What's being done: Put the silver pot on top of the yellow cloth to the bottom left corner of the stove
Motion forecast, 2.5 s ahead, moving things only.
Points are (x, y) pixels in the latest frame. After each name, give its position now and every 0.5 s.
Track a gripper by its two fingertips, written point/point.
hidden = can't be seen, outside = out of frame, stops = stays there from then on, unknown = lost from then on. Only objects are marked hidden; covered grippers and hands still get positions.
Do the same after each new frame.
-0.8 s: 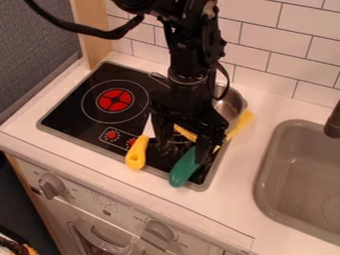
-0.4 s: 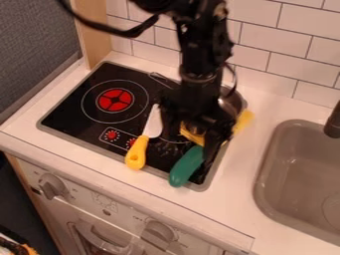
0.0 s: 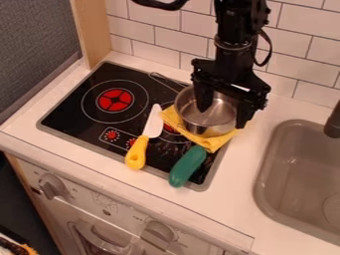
silver pot: (207, 109) (206, 109) (193, 113) (144, 99) (98, 103) (77, 114)
black robot gripper: (203, 112)/(240, 128) (212, 122)/(232, 138) (217, 126)/(225, 135) (166, 107)/(173, 117) (117, 111)/(124, 120) (92, 121)/(100, 133)

